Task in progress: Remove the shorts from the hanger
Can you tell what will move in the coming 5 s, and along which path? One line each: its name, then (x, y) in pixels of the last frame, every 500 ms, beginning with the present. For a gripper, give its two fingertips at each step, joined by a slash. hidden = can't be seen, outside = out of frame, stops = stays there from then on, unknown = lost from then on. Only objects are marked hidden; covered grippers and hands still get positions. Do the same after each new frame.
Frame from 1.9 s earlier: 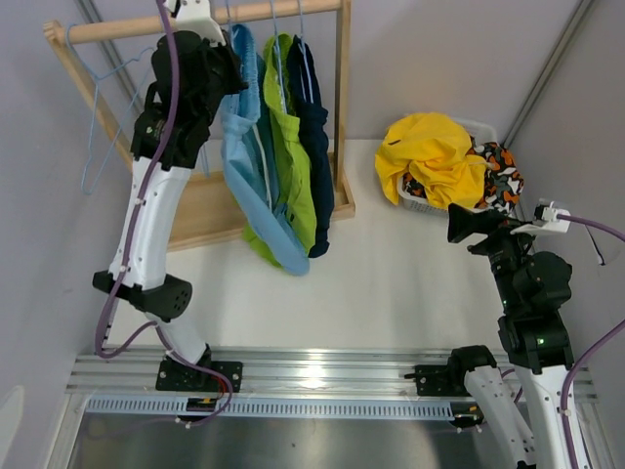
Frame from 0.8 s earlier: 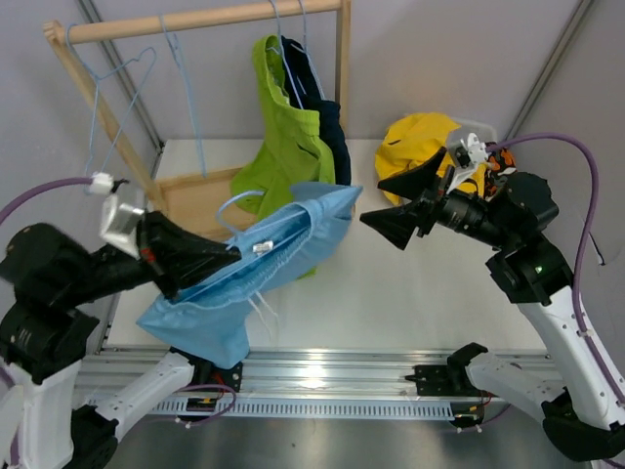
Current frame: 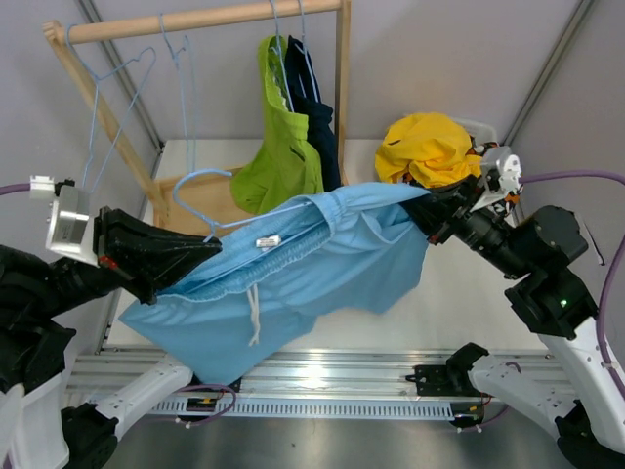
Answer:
light blue shorts: (283, 272) (329, 243) (343, 268) (415, 185) (441, 158) (439, 165) stops
light blue wire hanger: (239, 239) (249, 196) (236, 143) (215, 151) (221, 136) (204, 109) (178, 93) (173, 91) (176, 93) (164, 92) (157, 96)
robot's left gripper: (222, 240)/(222, 240) (229, 227)/(229, 227) (219, 182)/(219, 182) (222, 173)/(222, 173) (218, 160)/(218, 160) (213, 71)/(213, 71) (182, 67)/(182, 67) (181, 82)/(212, 76) (157, 93)/(201, 86) (220, 94)/(256, 96) (266, 85)/(300, 82)
robot's right gripper: (396, 189)/(396, 189) (461, 148)/(461, 148) (373, 215)/(373, 215) (445, 42)/(445, 42) (512, 5)/(512, 5) (428, 166)/(456, 177) (393, 211)/(422, 214) (384, 220)/(413, 221) (385, 227)/(414, 227) (387, 232)/(417, 232) (392, 237)/(423, 236)

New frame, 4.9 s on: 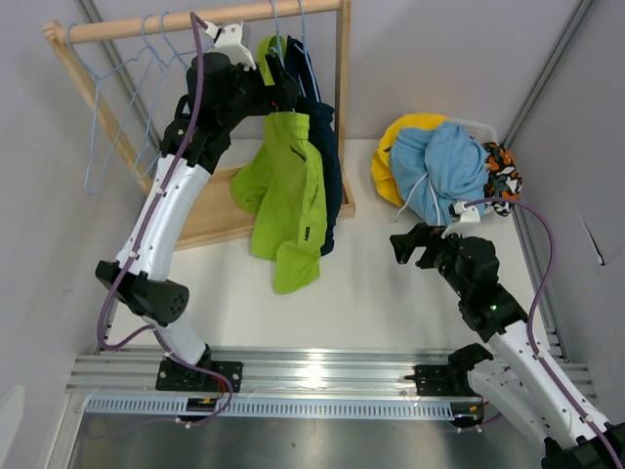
lime green shorts: (284, 171) (284, 171) (278, 173) (256, 160) (233, 213) (236, 259) (244, 271) (269, 260) (303, 242) (340, 232) (346, 240)
light blue wire hanger: (156, 96) (161, 96) (166, 96) (168, 96) stops
light blue wire hanger: (281, 64) (281, 63) (280, 61) (247, 60) (239, 131) (243, 206) (239, 223) (243, 218) (250, 208) (255, 177) (237, 156)
robot's left gripper: (266, 90)/(299, 87) (272, 81)/(304, 77) (288, 81)/(288, 81) (251, 69)/(251, 69) (236, 162)/(236, 162) (237, 230)/(237, 230) (224, 236)/(224, 236) (199, 259)/(199, 259) (204, 238)/(204, 238) (234, 221)/(234, 221) (233, 216)/(233, 216)
robot's right gripper: (392, 236)/(423, 236) (392, 238)/(422, 237) (391, 239)/(422, 239) (394, 231)/(425, 229) (389, 214)/(418, 202) (363, 202)/(387, 177) (340, 212)/(365, 182) (329, 209)/(352, 183) (387, 165)/(387, 165) (427, 155)/(427, 155) (453, 130)/(453, 130)

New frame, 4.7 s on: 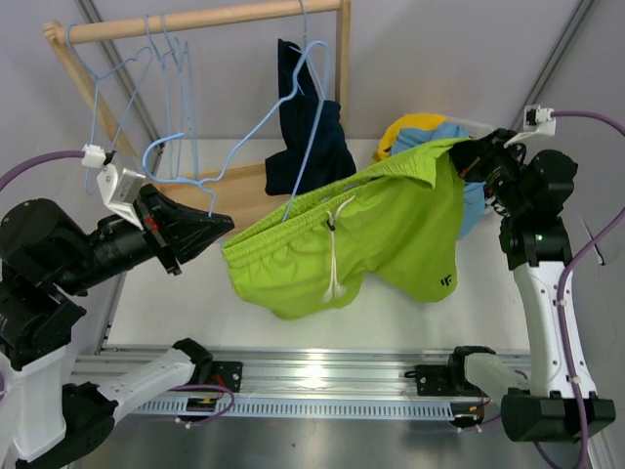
light blue shorts: (442, 174) (442, 174) (443, 176) (449, 187) stops
lime green shorts: (356, 230) (337, 249) (439, 160) (435, 137) (416, 163) stops
light blue wire hanger: (249, 156) (225, 156) (202, 166) (215, 168) (245, 133) (218, 90) (218, 86) (213, 88) (215, 88) (218, 88) (206, 88)
robot's left gripper: (232, 222)/(232, 222) (221, 205)/(221, 205) (205, 196)/(205, 196) (223, 194)/(223, 194) (252, 149)/(252, 149) (223, 89)/(223, 89) (226, 79)/(226, 79) (200, 95)/(234, 89) (239, 86)/(271, 87) (293, 88)/(323, 83) (329, 91)/(330, 90)
robot's right gripper: (451, 141)/(451, 141) (408, 165)/(408, 165) (485, 24)/(485, 24) (477, 39)/(477, 39) (434, 142)/(452, 156) (400, 194)/(425, 199) (390, 225)/(415, 227) (392, 229)/(418, 230) (396, 234)/(422, 234) stops

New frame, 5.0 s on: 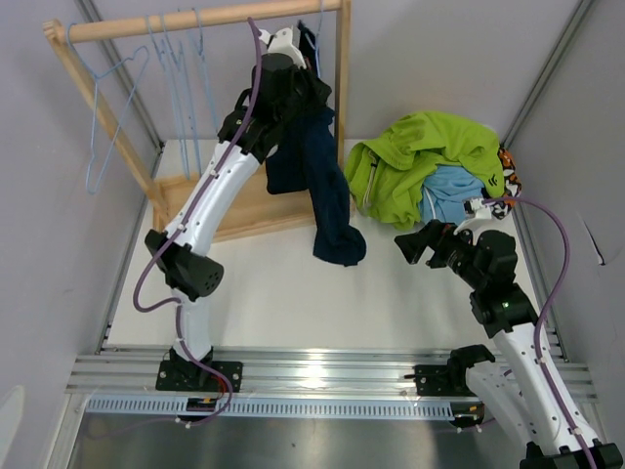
navy shorts: (316, 158) (303, 153) (283, 183) (274, 253) (305, 262) (345, 222) (347, 245) (342, 255) (380, 263) (433, 234) (437, 140)
light blue wire hanger: (205, 88) (214, 88) (219, 88) stops
light blue wire hanger: (317, 51) (300, 55) (274, 104) (268, 197) (269, 204) (287, 185) (288, 172) (273, 148) (269, 118) (276, 106) (277, 108)
robot's left gripper: (329, 91)/(329, 91) (313, 85)/(313, 85) (280, 137)/(280, 137) (253, 236)/(253, 236) (252, 250)/(252, 250) (257, 235)/(257, 235) (261, 231)/(261, 231) (261, 215)/(261, 215) (264, 158)/(264, 158) (278, 116)/(278, 116) (278, 133)/(278, 133)
robot's right gripper: (397, 238)/(423, 237) (395, 237)/(421, 235) (398, 224)/(424, 219) (392, 187)/(415, 174) (349, 187)/(357, 181) (447, 141)/(448, 141) (450, 156)/(450, 156) (429, 174)/(430, 174) (408, 186)/(409, 185) (428, 157)/(428, 156) outside

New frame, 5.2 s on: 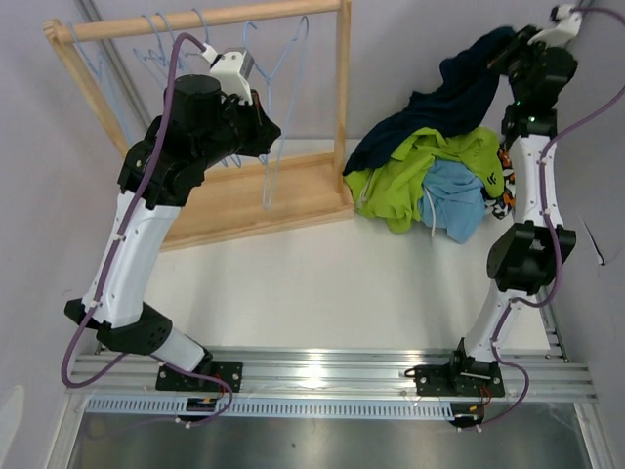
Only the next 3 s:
navy shorts: (437, 105) (424, 134) stops
light blue wire hanger: (276, 109) (284, 85) (273, 79) (272, 80) (276, 83) stops
robot's left gripper: (279, 131)/(279, 131) (294, 107)/(294, 107) (282, 84)/(282, 84) (274, 102)/(297, 99) (242, 168)/(278, 177) (159, 234)/(196, 239) unknown
robot's right gripper: (492, 37)/(493, 38) (410, 174)/(431, 181) (344, 257)/(364, 250) (339, 266)/(361, 257) (358, 224)/(386, 217) (441, 239)/(464, 219) unknown

